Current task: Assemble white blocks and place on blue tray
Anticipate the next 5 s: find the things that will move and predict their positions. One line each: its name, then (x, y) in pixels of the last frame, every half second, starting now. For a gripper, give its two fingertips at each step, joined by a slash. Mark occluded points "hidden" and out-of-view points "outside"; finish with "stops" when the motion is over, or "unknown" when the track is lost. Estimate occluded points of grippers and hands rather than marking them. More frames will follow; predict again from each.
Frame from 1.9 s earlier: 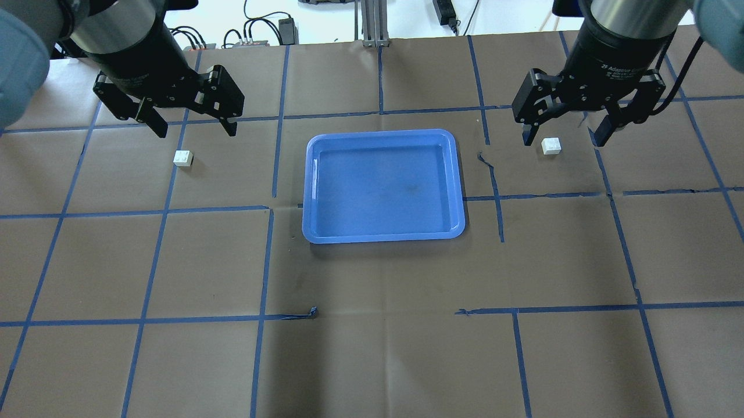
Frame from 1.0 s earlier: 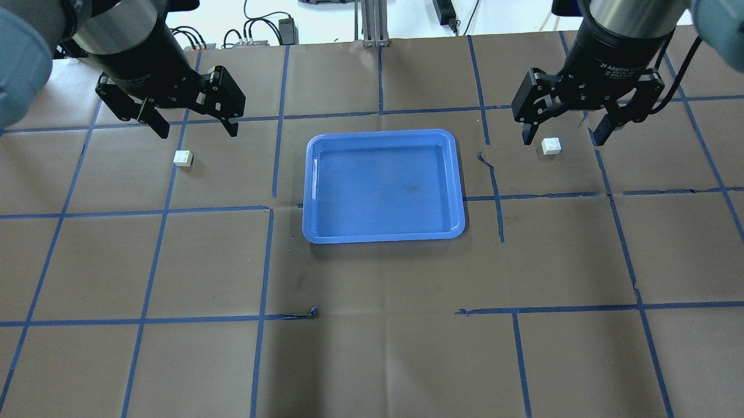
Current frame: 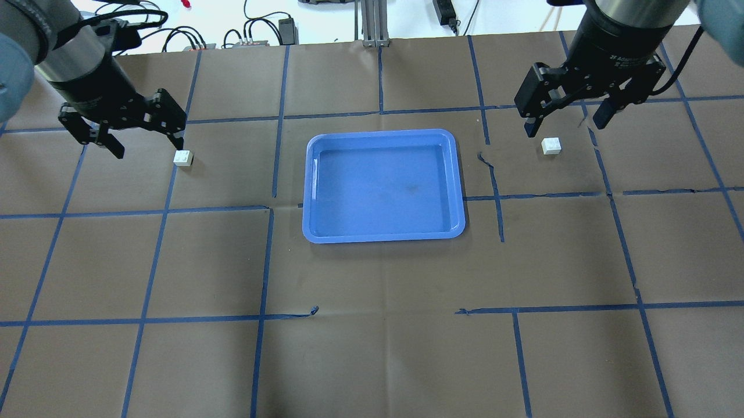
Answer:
white block: (183, 158) (183, 158) (183, 158) (183, 158) (183, 158) (183, 158) (193, 152) (210, 141) (227, 131) hidden hidden
robot's left gripper: (107, 149)/(158, 140) (103, 144)/(147, 135) (124, 144)/(164, 140) (132, 147)/(171, 143) (140, 148)/(178, 145) (157, 151)/(192, 150) (168, 158)/(192, 158) (174, 155)/(188, 154) (217, 132)/(231, 134) (286, 127)/(299, 134) (347, 150)/(355, 162)
robot's right gripper: (534, 134)/(593, 119) (554, 142)/(579, 101) (611, 127)/(596, 82) (629, 84)/(610, 45) (624, 93)/(611, 57) (599, 130)/(587, 97) (584, 150)/(574, 116) (573, 158)/(563, 124) (566, 165)/(557, 133) (561, 162)/(554, 138) (558, 156)/(554, 143)

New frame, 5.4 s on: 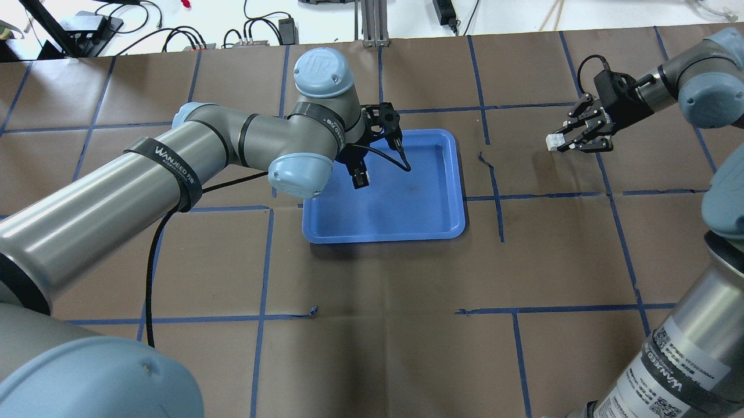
white block: (556, 142) (558, 131) (556, 129) (531, 152) (500, 165) (464, 173) (426, 183) (397, 192) (392, 196) stops
robot's left gripper: (357, 170)/(361, 184) (368, 186)/(370, 200) (372, 190)/(373, 203) (373, 190)/(375, 207) (371, 164)/(374, 201) (343, 149)/(346, 191) (291, 151)/(297, 197) (227, 135)/(259, 174) (169, 105)/(228, 116) (140, 92)/(204, 88) (140, 111)/(206, 107)
robot's right gripper: (561, 147)/(557, 134) (563, 130)/(560, 117) (558, 143)/(554, 129) (533, 161)/(529, 148) (505, 173)/(502, 160) (453, 173)/(452, 159) (409, 183)/(410, 169) (400, 201)/(401, 187) (397, 202)/(398, 189) (391, 204)/(392, 191) (391, 205)/(392, 191)

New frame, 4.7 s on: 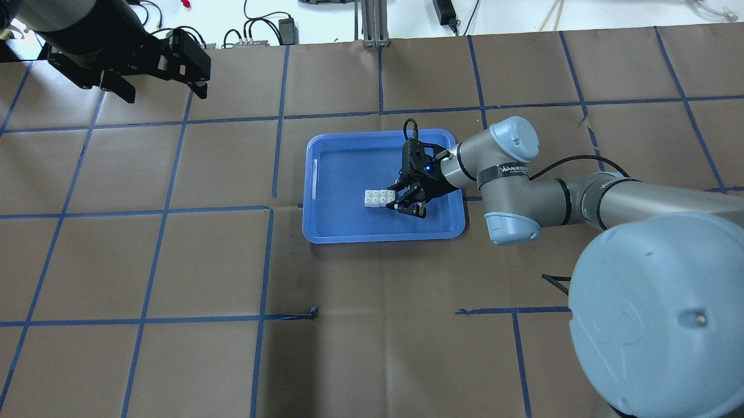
robot's left gripper: (138, 98)/(203, 94) (142, 119)/(206, 115) (146, 128)/(210, 125) stops
robot's right gripper: (391, 205)/(392, 191) (391, 206)/(392, 191) (391, 207)/(392, 189) (392, 210)/(395, 180) (398, 201)/(403, 167) (431, 195)/(443, 164) (482, 166)/(510, 143) (521, 137)/(574, 126) (522, 131)/(587, 132) stops

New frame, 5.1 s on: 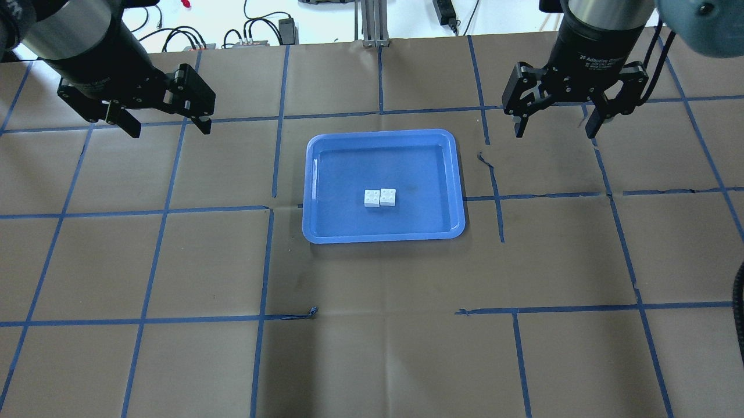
robot's right gripper: (521, 133)/(586, 134) (520, 136)/(585, 136) (512, 141)/(574, 135) (506, 153)/(552, 125) (513, 151)/(534, 110) (498, 147)/(498, 105) (476, 142)/(468, 101) (467, 144)/(459, 104) (437, 169)/(432, 130) (410, 189)/(408, 152) (394, 212)/(391, 178)

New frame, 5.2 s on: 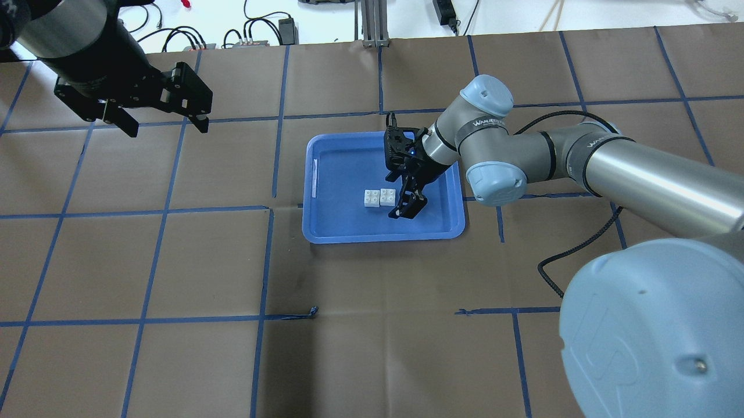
robot's right gripper: (393, 215)/(391, 182) (391, 211)/(390, 179) (393, 201)/(394, 167) (419, 173)/(433, 139) (464, 152)/(499, 129) (501, 141)/(554, 132) (516, 133)/(577, 127) stops

